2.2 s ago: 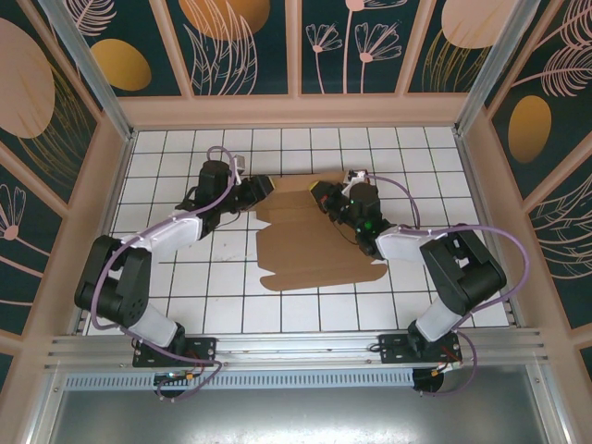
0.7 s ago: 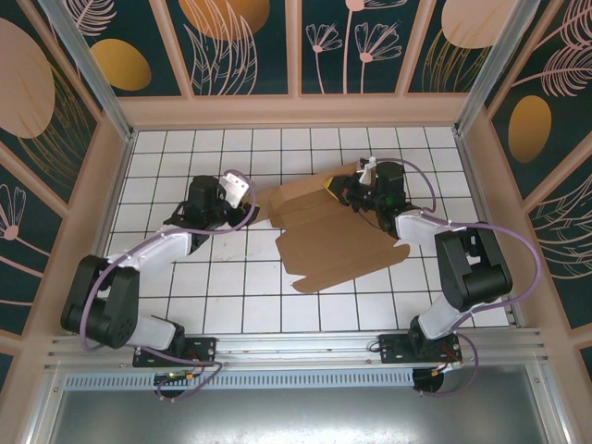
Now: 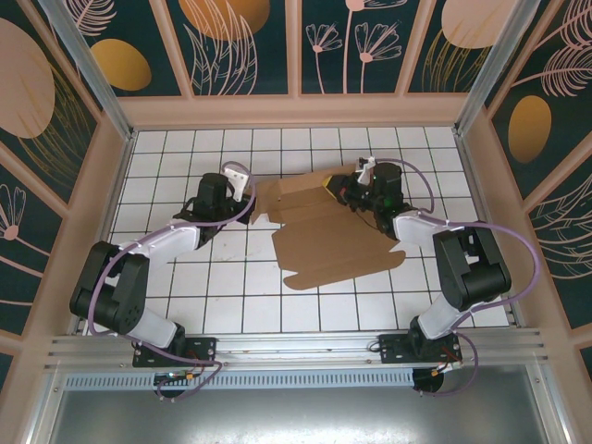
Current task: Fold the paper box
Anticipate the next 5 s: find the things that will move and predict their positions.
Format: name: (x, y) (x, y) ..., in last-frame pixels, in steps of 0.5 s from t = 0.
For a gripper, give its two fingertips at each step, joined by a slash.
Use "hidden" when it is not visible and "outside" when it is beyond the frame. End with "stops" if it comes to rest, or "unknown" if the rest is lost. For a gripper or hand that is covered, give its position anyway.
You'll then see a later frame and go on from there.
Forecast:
brown cardboard box: (330, 228) (329, 225) (330, 225) (331, 224) (334, 223) (337, 221) (341, 219) (342, 216) (343, 213) stops
robot's left gripper: (252, 197)/(252, 198) (258, 190)/(259, 190) (265, 187)/(274, 183) (254, 182)/(268, 181) (216, 171)/(238, 169) (240, 192)/(255, 189) (259, 201)/(272, 197) (273, 200)/(287, 198) (270, 194)/(291, 198) (273, 193)/(291, 202) (274, 198)/(293, 209)

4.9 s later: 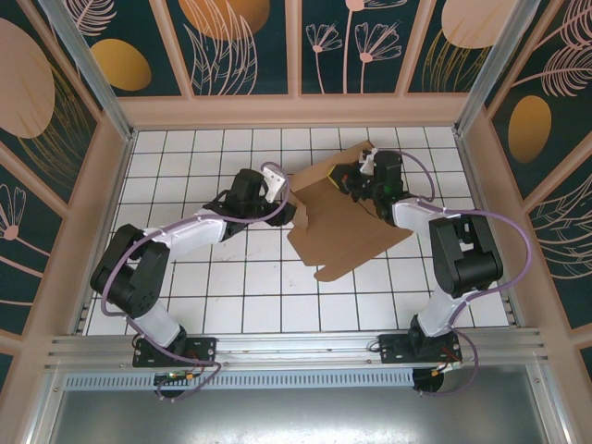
brown cardboard box: (345, 211) (344, 212) (343, 214) (338, 216) (333, 218) (331, 221) (327, 232) (326, 240) (323, 242) (318, 244) (316, 244)
robot's left gripper: (275, 196)/(293, 207) (270, 200)/(290, 213) (275, 198)/(297, 210) (271, 188)/(296, 198) (271, 188)/(292, 196) (271, 186)/(283, 190) (276, 183)/(285, 188) (286, 184)/(293, 190) (284, 181)/(296, 191) (271, 182)/(289, 194) (270, 185)/(285, 195)
robot's right gripper: (328, 174)/(328, 174) (327, 176)/(327, 176) (326, 176)/(326, 176) (321, 177)/(321, 177) (317, 178)/(318, 178) (309, 180)/(312, 188) (330, 161)/(341, 169) (321, 167)/(324, 169) (305, 182)/(308, 183) stops

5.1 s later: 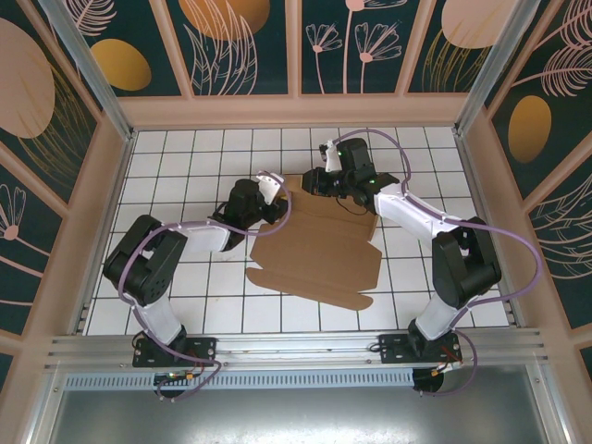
brown cardboard box: (315, 244) (314, 244) (306, 244) (302, 247) (300, 249) (302, 250) (303, 251) (304, 250) (304, 250) (307, 246) (315, 236)
robot's left gripper: (272, 188)/(286, 197) (274, 194)/(286, 201) (277, 191)/(287, 196) (280, 191)/(282, 193) (282, 194)/(283, 195) (280, 195)/(281, 196) (281, 196)/(283, 197) (270, 187)/(288, 196) (240, 177)/(265, 180) (217, 172)/(250, 170) (185, 164)/(220, 155)
robot's right gripper: (301, 183)/(304, 183) (300, 183)/(302, 184) (297, 185)/(300, 185) (291, 182)/(301, 184) (306, 174)/(317, 178) (295, 192)/(303, 196) (307, 186)/(317, 192) (320, 159)/(332, 163) (316, 178)/(319, 178) (321, 193)/(321, 193) (345, 194)/(346, 194)

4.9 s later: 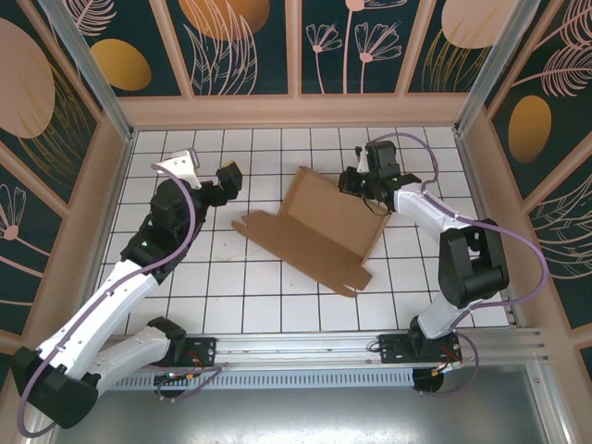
brown cardboard box: (316, 231) (312, 256) (313, 255) (311, 251) (308, 250) (299, 242) (287, 228) (275, 215) (276, 211) (279, 210) (281, 212)
robot's left gripper: (196, 170)/(231, 163) (179, 165)/(215, 154) (176, 171)/(212, 160) (173, 171)/(208, 159) (173, 172)/(208, 159) (170, 176)/(204, 163) (171, 176)/(205, 163) (172, 176)/(206, 164) (172, 176)/(206, 164) (172, 176)/(206, 164) (179, 182)/(213, 172)
robot's right gripper: (341, 182)/(341, 182) (323, 212)/(343, 214) (310, 225)/(327, 222) (347, 219)/(356, 228) (322, 193)/(342, 194) (309, 215)/(323, 196) (316, 206)/(320, 203) (321, 222)/(330, 215) (315, 213)/(322, 208) (325, 212)/(327, 211) (328, 216)/(344, 210)

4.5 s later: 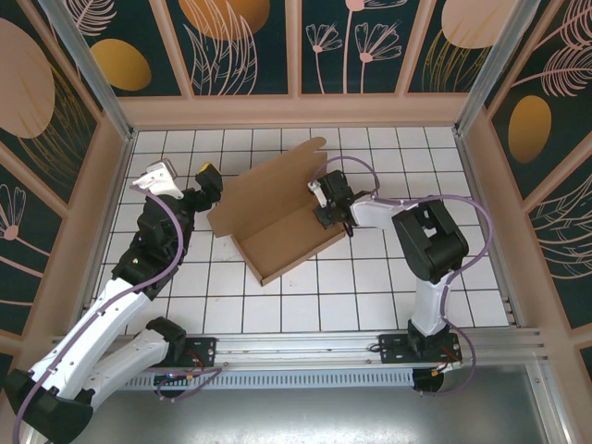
brown cardboard box: (279, 210) (281, 212) (283, 214) (283, 214) (280, 212) (276, 198) (275, 188) (277, 190) (279, 193) (280, 190) (282, 184)
robot's left gripper: (172, 176)/(206, 164) (179, 182)/(213, 172) (176, 176)/(211, 164) (168, 188)/(200, 170) (167, 191)/(199, 173) (153, 197)/(175, 173) (164, 169)/(190, 152) (181, 156)/(209, 154) (178, 132)/(203, 125) (201, 137)/(219, 131) (202, 146)/(218, 140)
robot's right gripper: (325, 212)/(327, 211) (329, 217)/(344, 211) (347, 173)/(363, 161) (341, 169)/(352, 153) (332, 173)/(336, 162) (330, 174)/(330, 172) (332, 177)/(333, 176) (334, 182)/(334, 181) (336, 188)/(336, 188) (338, 182)/(338, 182) (336, 166)/(336, 166)

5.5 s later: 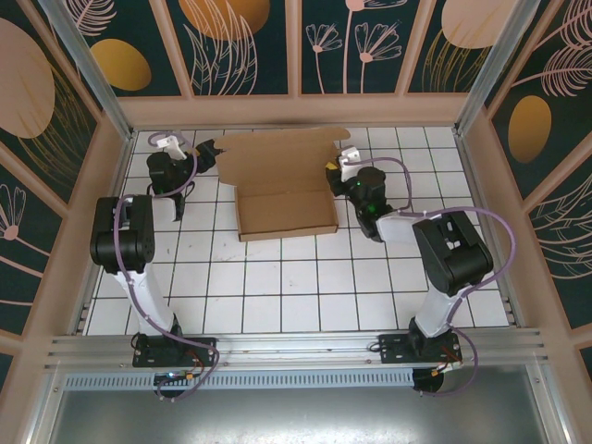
brown cardboard box: (282, 183) (285, 187) (299, 197) (304, 203) (303, 203) (300, 203) (288, 197) (280, 195) (279, 193) (283, 186) (286, 178)
robot's left gripper: (202, 147)/(217, 141) (207, 154)/(220, 147) (213, 161)/(229, 156) (201, 179)/(225, 181) (218, 193)/(241, 205) (234, 188)/(244, 196) (233, 185)/(233, 185) (227, 183)/(227, 183) (227, 180)/(228, 181) (222, 181)/(225, 181) (218, 178)/(230, 177)
robot's right gripper: (330, 164)/(337, 161) (337, 165)/(338, 165) (346, 164)/(346, 163) (357, 173)/(358, 172) (357, 173)/(358, 172) (353, 175)/(354, 173) (342, 177)/(344, 175) (328, 176)/(332, 175) (325, 177)/(331, 175) (319, 172)/(325, 172) (323, 169)/(324, 169)

